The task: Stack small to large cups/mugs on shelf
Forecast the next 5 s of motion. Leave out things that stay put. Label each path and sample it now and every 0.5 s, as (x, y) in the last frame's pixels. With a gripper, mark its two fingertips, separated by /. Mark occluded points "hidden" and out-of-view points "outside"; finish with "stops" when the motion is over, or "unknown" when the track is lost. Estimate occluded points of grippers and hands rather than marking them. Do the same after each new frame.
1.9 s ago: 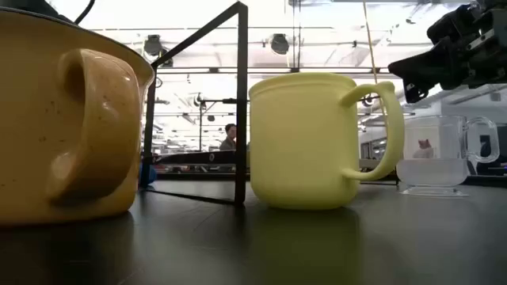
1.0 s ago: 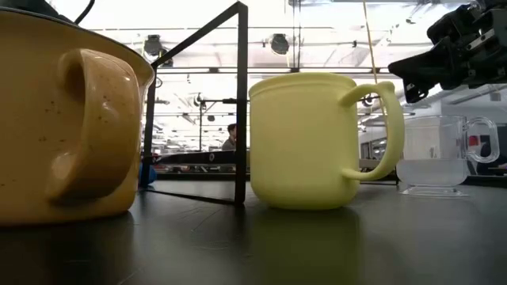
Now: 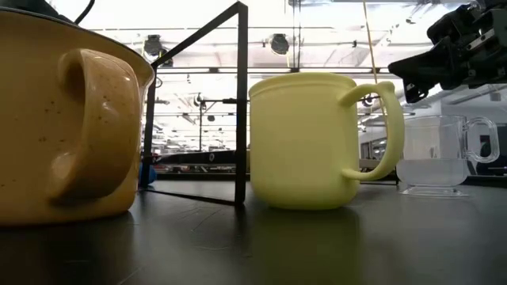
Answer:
left gripper: (107, 75)/(99, 99) (107, 75)/(99, 99) (107, 75)/(99, 99) (107, 75)/(99, 99) (107, 75)/(99, 99) (107, 75)/(99, 99) (107, 75)/(99, 99) (107, 75)/(99, 99) (109, 71)/(100, 96) (111, 66)/(102, 92) (113, 62)/(103, 89)
right gripper: (389, 68)/(410, 101) (389, 68)/(410, 101) (389, 68)/(410, 101) (389, 68)/(410, 101) (389, 68)/(410, 101) (389, 68)/(410, 101) (389, 68)/(410, 101) (389, 68)/(410, 101) (387, 55)/(408, 89) (386, 42)/(405, 78) (384, 28)/(402, 67)

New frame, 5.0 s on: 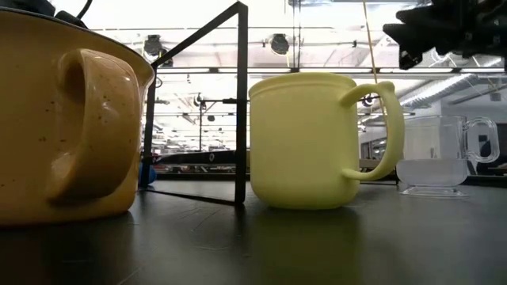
clear glass mug: (439, 155) (439, 155) (439, 155) (439, 155) (439, 155) (439, 155) (439, 155) (446, 149) (415, 111) (380, 60) (342, 73)
right gripper: (384, 28)/(402, 67) (389, 32)/(389, 65) (394, 36)/(376, 63) (425, 82)/(398, 106) (430, 113)/(406, 131) (428, 137)/(404, 148) (422, 141)/(407, 146) (415, 144)/(409, 144) (388, 104)/(384, 104) (363, 57)/(360, 58) (329, 68)/(326, 69)

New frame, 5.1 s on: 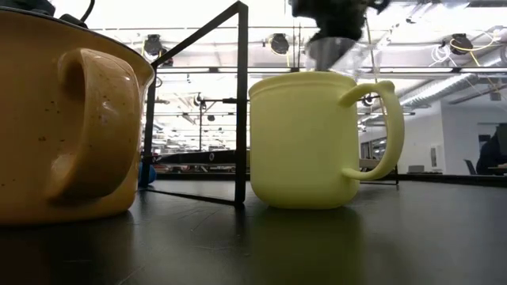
clear glass mug: (334, 78) (293, 76) (272, 89) (261, 90) (251, 90) (247, 103) (243, 114) (243, 114) (251, 113) stops
right gripper: (322, 73)/(318, 74) (282, 73)/(279, 73) (261, 86)/(259, 86) (254, 86)/(252, 87) (247, 86)/(245, 87) (241, 99)/(239, 99) (236, 110)/(234, 109) (237, 111)/(233, 110) (247, 103)/(240, 102) (248, 65)/(241, 68) outside

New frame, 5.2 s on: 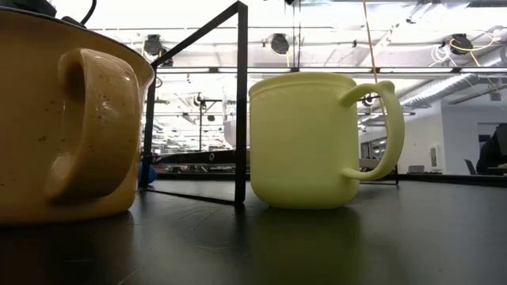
left gripper: (111, 69)/(101, 94) (111, 69)/(101, 94) (112, 66)/(102, 92) (113, 60)/(104, 87) (117, 46)/(106, 76) (121, 26)/(110, 61) (132, 13)/(120, 40) (146, 4)/(136, 14) outside outside outside
right gripper: outside outside (381, 15)/(393, 51) (391, 33)/(401, 70) (401, 47)/(408, 86) (405, 52)/(411, 93) (407, 55)/(413, 96) (408, 56)/(413, 98) (408, 59)/(414, 99) (408, 63)/(414, 101) (409, 69)/(415, 105)

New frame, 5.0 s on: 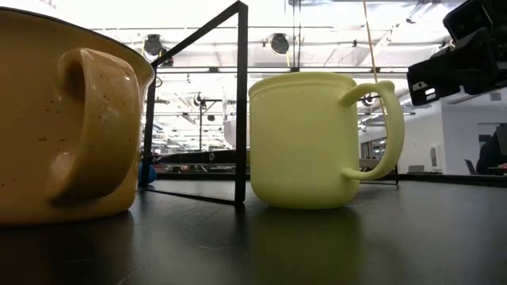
pale yellow mug: (312, 140) (312, 140) (312, 140) (312, 140) (312, 140) (312, 140) (312, 140) (312, 140) (313, 140) (342, 136) (369, 124)
left gripper: outside outside outside (285, 7)/(321, 20) (300, 39)/(336, 62) (297, 81)/(336, 92) (301, 99)/(334, 105) (308, 104)/(333, 109) (315, 105)/(327, 107) (327, 98)/(336, 101) (342, 84)/(350, 86)
right gripper: (409, 69)/(415, 105) (410, 74)/(417, 110) (410, 78)/(418, 112) (409, 81)/(418, 114) stops

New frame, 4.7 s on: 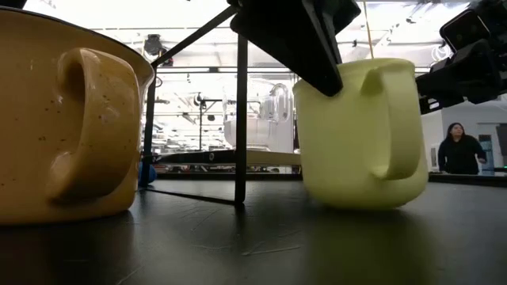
pale yellow mug: (361, 134) (374, 117) (404, 35) (394, 2) (357, 2) (314, 18) (291, 52) (283, 80) (289, 91) (298, 98) (296, 112)
left gripper: (334, 94)/(343, 97) (347, 77)/(355, 79) outside outside outside (303, 0)/(307, 0) (292, 28)/(295, 30) (285, 58)/(288, 59) (292, 68)/(294, 69) (302, 75)/(304, 76) (301, 89)/(303, 90)

